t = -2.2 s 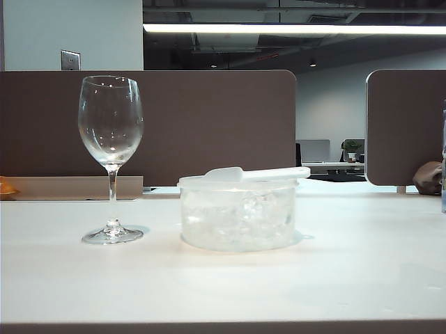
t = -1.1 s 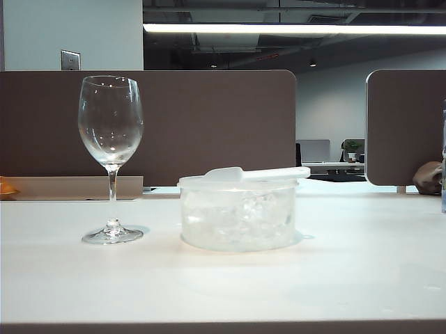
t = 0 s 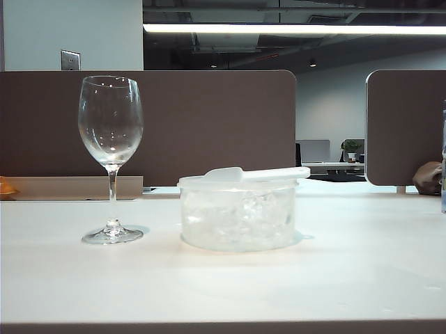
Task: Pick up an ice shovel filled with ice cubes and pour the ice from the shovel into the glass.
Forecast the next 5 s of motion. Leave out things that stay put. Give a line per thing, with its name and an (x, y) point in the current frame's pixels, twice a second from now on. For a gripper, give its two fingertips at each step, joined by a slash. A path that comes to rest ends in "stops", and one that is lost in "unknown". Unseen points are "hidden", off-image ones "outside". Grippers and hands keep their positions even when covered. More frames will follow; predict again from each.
robot's right gripper: outside outside outside outside (395, 35)/(401, 43) (358, 116)/(362, 124) (346, 111)/(348, 120) (327, 141)/(331, 151) (319, 149)/(325, 170) (316, 147)/(323, 170) (314, 148)/(322, 173)

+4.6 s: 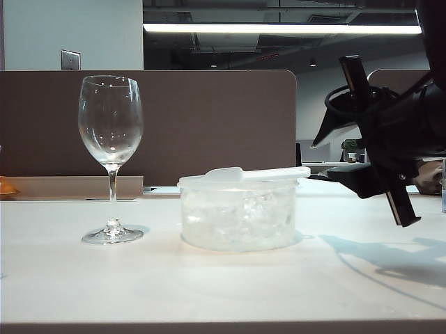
translucent white ice shovel: (240, 182) (240, 182) (240, 180) (238, 178) (237, 177) (238, 178) (239, 174) (236, 150) (236, 131) (235, 116) (225, 102)
clear ice cube: hidden hidden hidden hidden hidden hidden hidden (199, 150) (200, 138) (200, 120) (192, 108)
clear ice cube: hidden hidden hidden hidden hidden hidden hidden (213, 150) (213, 138) (214, 121) (206, 107)
robot's right gripper: (315, 146)/(323, 172) (314, 152)/(321, 176) (304, 150)/(312, 176) (291, 147)/(298, 172) (277, 153)/(282, 170) (274, 159)/(275, 164) (278, 158)/(278, 162) (278, 141)/(278, 145) (285, 114)/(284, 118) (278, 107)/(278, 111) (267, 96)/(266, 100)

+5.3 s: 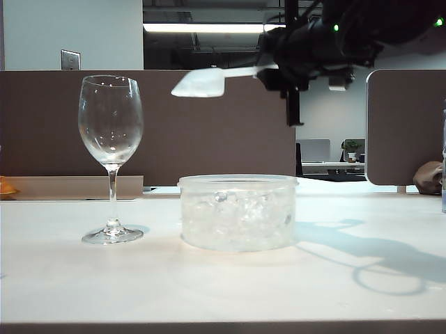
translucent white ice shovel: (219, 81) (215, 51) (200, 44) (195, 37) (189, 36) (175, 50) (172, 43) (171, 40) (178, 41) (215, 51) (247, 114)
clear ice cube: (187, 88) (181, 61) (163, 56) (158, 51) (150, 53) (125, 70) (122, 66) (103, 144) (113, 150) (119, 148) (119, 148)
clear ice cube: (201, 87) (195, 60) (179, 55) (173, 49) (164, 50) (138, 66) (134, 61) (112, 99) (108, 147) (105, 150) (105, 150)
robot's right gripper: (259, 71)/(259, 75) (260, 40)/(260, 44) (244, 30)/(244, 35) (235, 21)/(236, 26) (231, 20)/(232, 24) (214, 34)/(215, 38) (212, 24)/(213, 28) (208, 20)/(209, 25) (218, 21)/(219, 25) (255, 29)/(257, 33) (273, 90)/(275, 93)

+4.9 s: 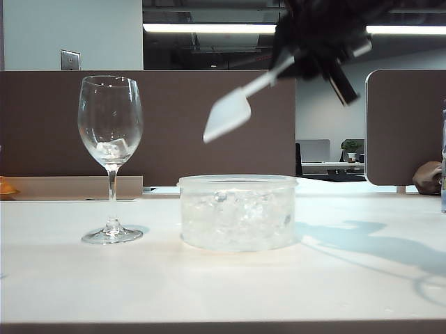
translucent white ice shovel: (242, 102) (260, 150) (266, 173) (261, 186) (258, 190) stops
robot's right gripper: (270, 76)/(272, 80) (285, 130)/(287, 133) (284, 135)/(297, 153) (297, 133)/(331, 170) (355, 112)/(357, 113) (377, 81)/(379, 81) (417, 43)/(419, 43) outside outside outside outside

